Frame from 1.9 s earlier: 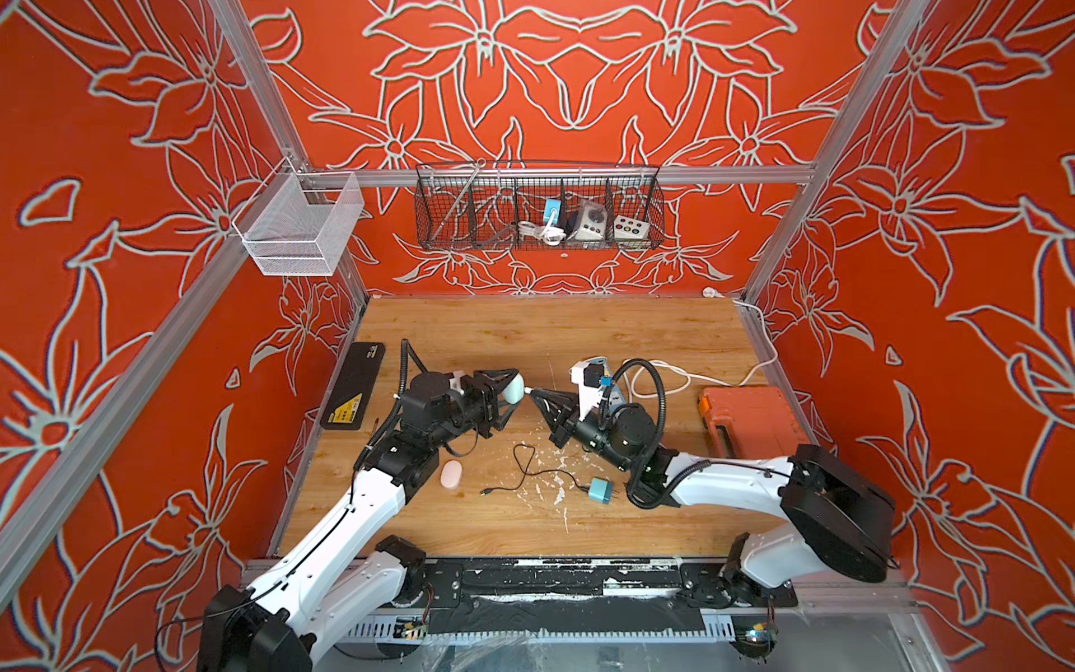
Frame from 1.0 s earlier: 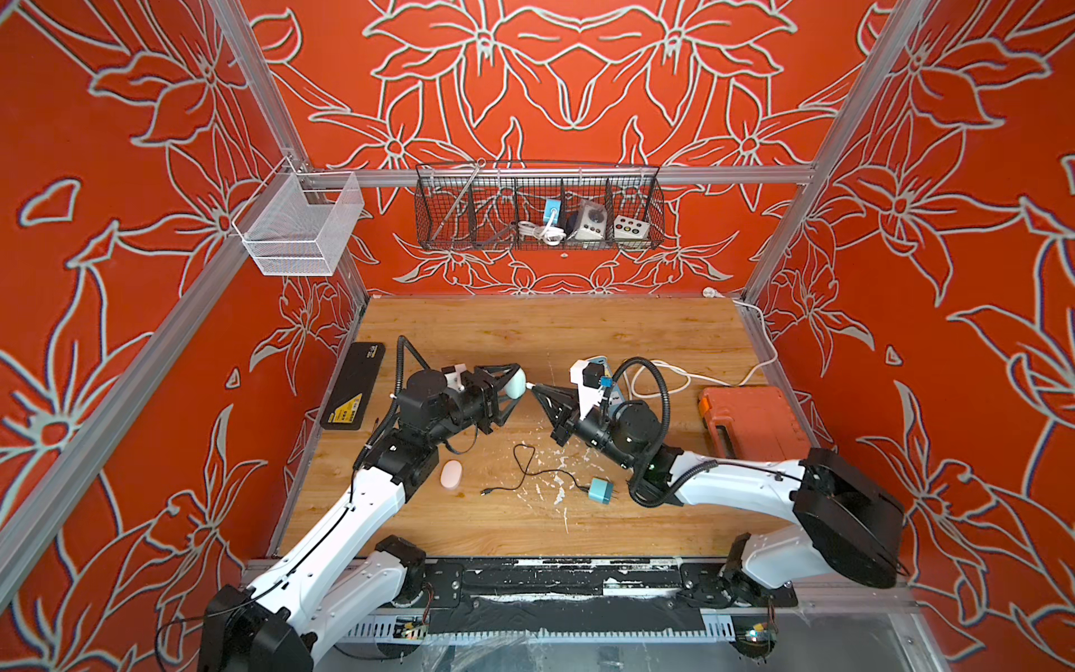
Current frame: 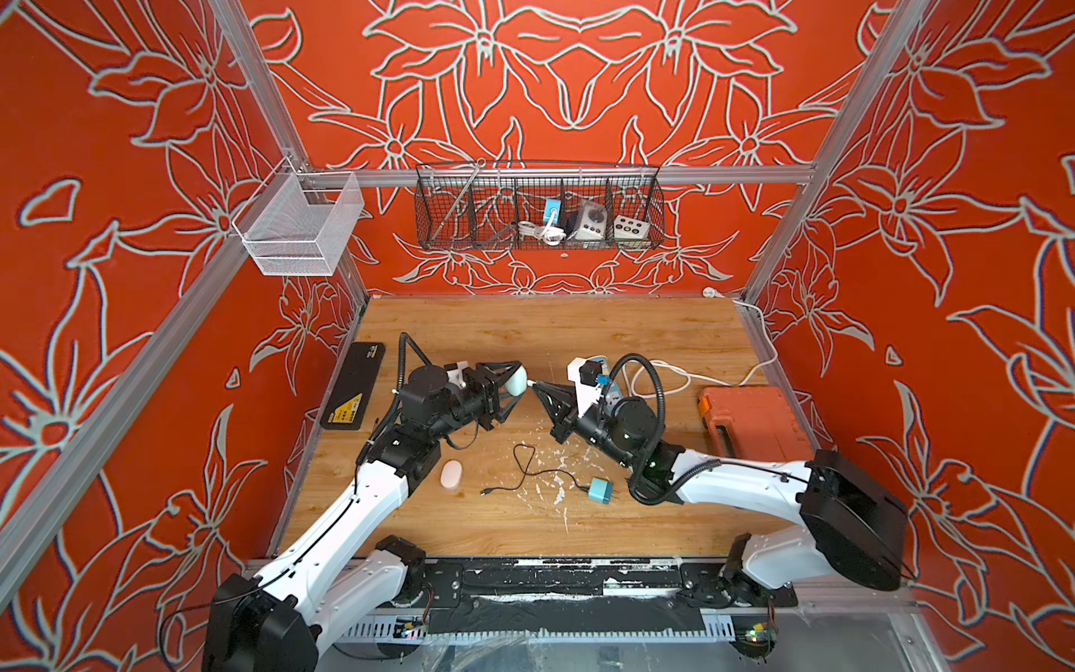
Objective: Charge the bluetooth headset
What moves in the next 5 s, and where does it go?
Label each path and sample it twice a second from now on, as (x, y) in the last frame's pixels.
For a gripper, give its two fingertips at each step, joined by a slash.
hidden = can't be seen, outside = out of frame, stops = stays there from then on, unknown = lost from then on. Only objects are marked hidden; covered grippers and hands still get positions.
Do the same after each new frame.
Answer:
pale green earbud case: (516, 381) (515, 381) (514, 380) (513, 378) (512, 378) (510, 373) (509, 371) (508, 376) (505, 387) (497, 396) (486, 398)
thin white charging cable: (573, 381) (572, 381) (570, 381) (569, 381) (569, 380) (567, 377) (566, 376) (565, 380) (561, 392) (557, 403) (551, 405)
robot's left gripper: (523, 390)/(522, 367) (524, 390)/(522, 367) (522, 389)/(521, 366) (521, 389)/(520, 366) (521, 388)/(520, 365) (518, 381)/(518, 359) (517, 380)/(518, 358) (515, 382)/(516, 360) (511, 394)/(513, 371) (498, 409)/(504, 386) (486, 408)/(495, 386)
robot's right gripper: (532, 387)/(534, 385) (533, 388)/(535, 386) (530, 387)/(532, 385) (528, 388)/(530, 386) (529, 385)/(530, 384) (525, 379)/(526, 377) (524, 378)/(525, 377) (523, 379)/(524, 377) (522, 406)/(535, 393) (557, 408)/(575, 393) (577, 425)/(596, 411)

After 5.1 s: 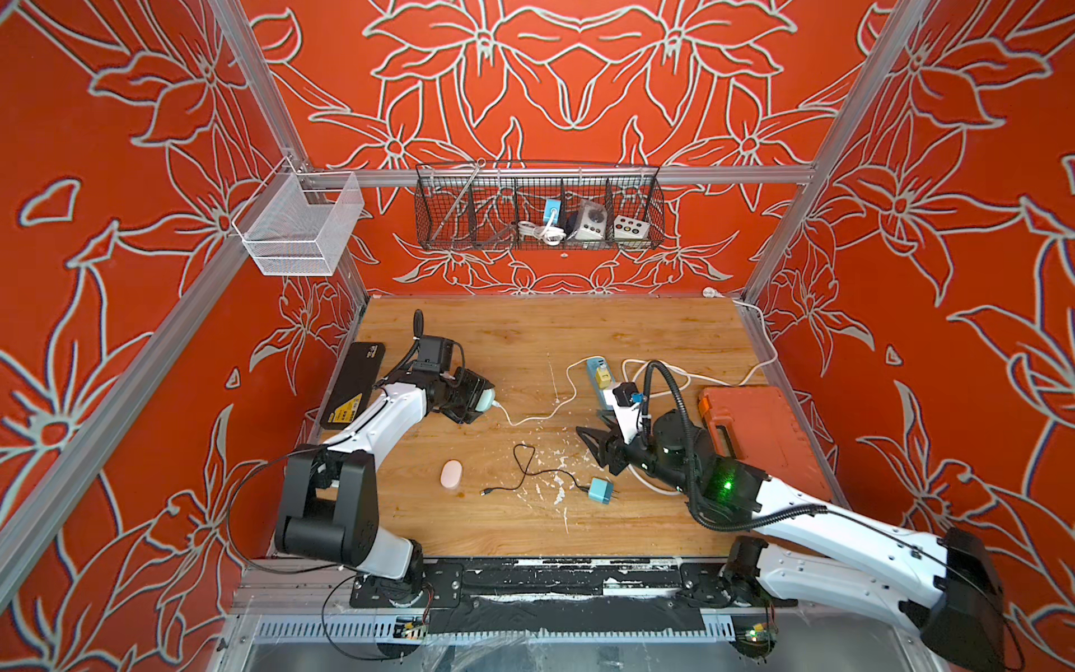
robot's left gripper: (483, 409)/(492, 387) (476, 407)/(486, 388) (471, 409)/(483, 391) (463, 416)/(481, 393) (456, 403)/(477, 378) (476, 417)/(500, 395) (509, 458)/(536, 436) (553, 478)/(581, 461) (575, 496)/(605, 482) (587, 509)/(616, 488) (592, 506)/(616, 481)
robot's right gripper: (577, 428)/(597, 414) (581, 434)/(600, 419) (582, 435)/(601, 420) (584, 435)/(604, 420) (596, 438)/(616, 423) (619, 436)/(644, 425) (647, 430)/(679, 429) (657, 428)/(689, 432) stops

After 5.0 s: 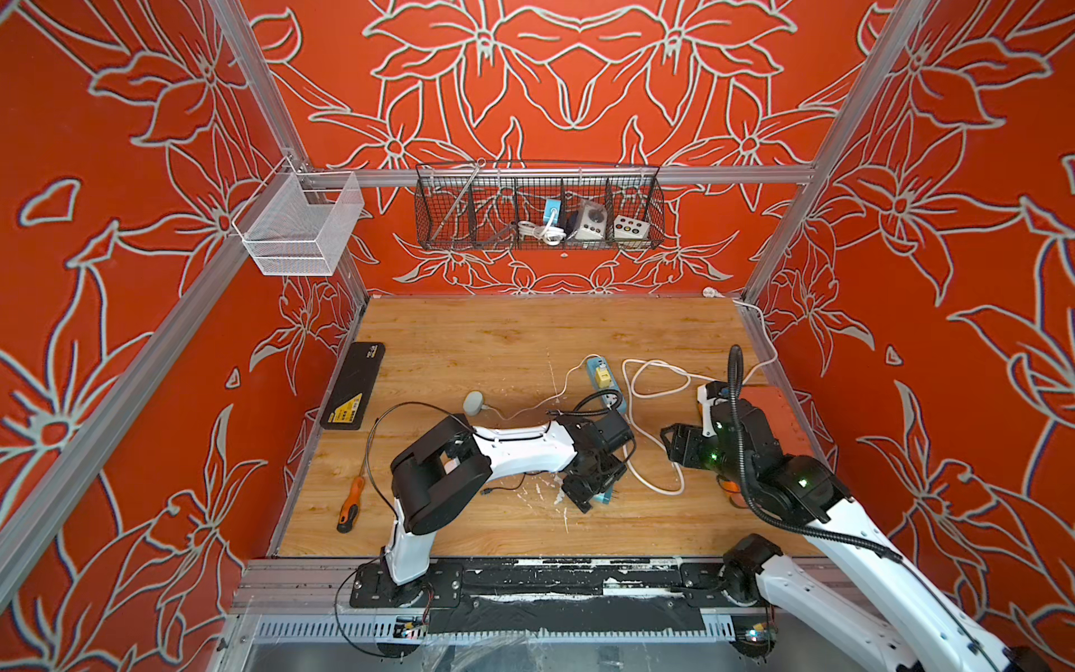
teal charger cube: (600, 491) (600, 490) (601, 489) (590, 480) (576, 455) (559, 449) hidden hidden (558, 450) stops
black charging cable: (529, 472) (532, 472) (536, 472) (536, 464) (544, 437) (561, 417) (566, 417) (587, 428) (605, 430) stops
robot's left gripper: (592, 506)/(616, 481) (596, 501)/(618, 477) (592, 496)/(606, 480) (580, 482)/(593, 471) (570, 454)/(586, 448) (552, 445)/(568, 449) (540, 442)/(555, 452) (547, 446)/(560, 460) stops
robot's right gripper: (664, 431)/(694, 436) (663, 429)/(692, 434) (662, 428)/(691, 433) (658, 431)/(687, 435) (648, 438)/(673, 441) (620, 432)/(638, 434) (594, 431)/(607, 433) (565, 438)/(578, 438) (552, 444)/(563, 444) (548, 451)/(556, 451) (547, 453)/(553, 453)

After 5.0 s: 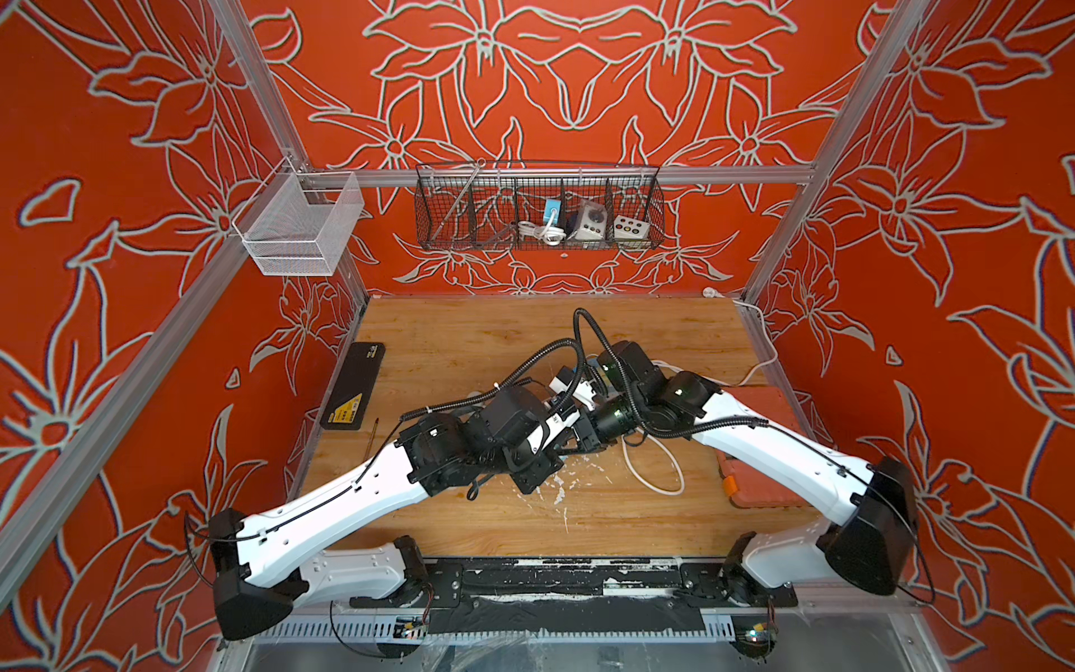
teal charger cube: (558, 450) (572, 441) (587, 437) (589, 436) (582, 433) (577, 427) stops
black charging cable: (605, 430) (629, 431) (648, 434) (655, 433) (653, 429) (646, 422) (640, 418) stops
robot's left gripper: (548, 448)/(561, 464) (523, 425)/(548, 445) (517, 413)/(542, 416) (545, 417)/(567, 414) (554, 431)/(574, 425) (570, 441)/(590, 445) (572, 414)/(591, 429) (596, 424)/(612, 443) (608, 430)/(609, 430) (594, 413)/(610, 429) (612, 421)/(627, 439)
robot's right gripper: (547, 453)/(553, 453) (564, 440)/(571, 440) (587, 433)/(594, 429) (591, 433)/(597, 428) (586, 429)/(589, 423) (580, 423)/(582, 418) (577, 424)/(577, 421) (577, 419)/(576, 417) stops

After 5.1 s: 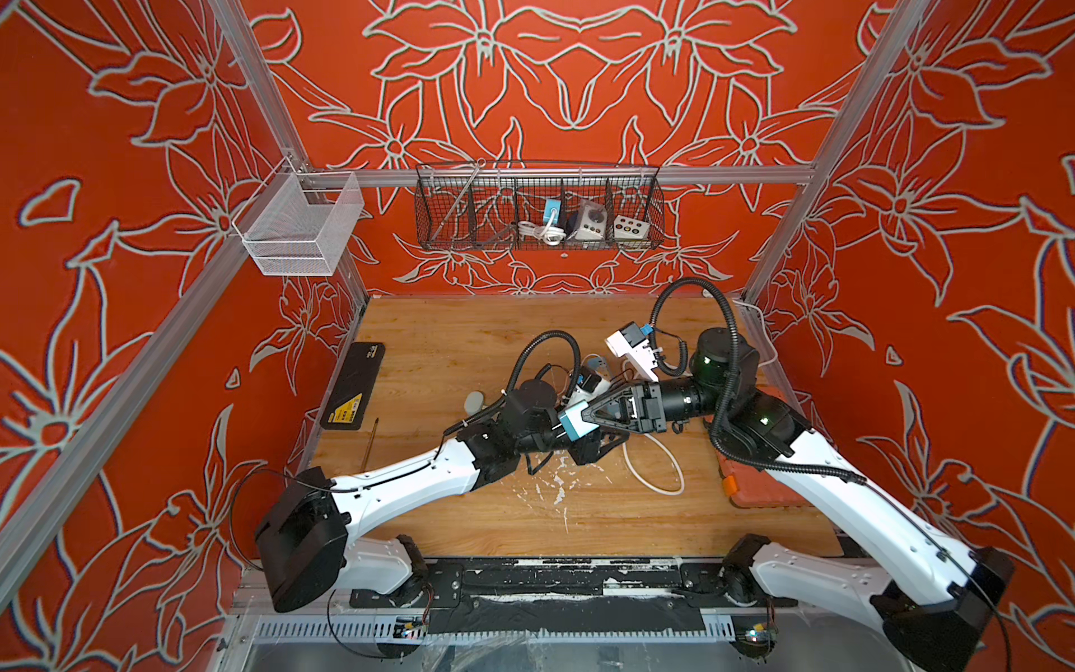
teal charger cube: (578, 420) (583, 422) (586, 428) (602, 446) (619, 430) (617, 409) (613, 400) (611, 396) stops
black charging cable: (642, 410) (642, 408) (623, 390) (565, 374) stops
robot's left gripper: (615, 421)/(627, 436) (625, 422)/(629, 426) (609, 416)/(610, 416) (530, 375)/(530, 375) (507, 363)/(508, 363) (517, 381)/(518, 381) (522, 382)/(523, 382) (524, 384)/(525, 384) stops
robot's right gripper: (583, 415)/(581, 413) (587, 417)/(585, 414) (592, 424)/(590, 420) (603, 443)/(608, 439) (619, 429)/(629, 426) (617, 401)/(628, 398) (615, 391)/(625, 389) (609, 392)/(619, 389) stops

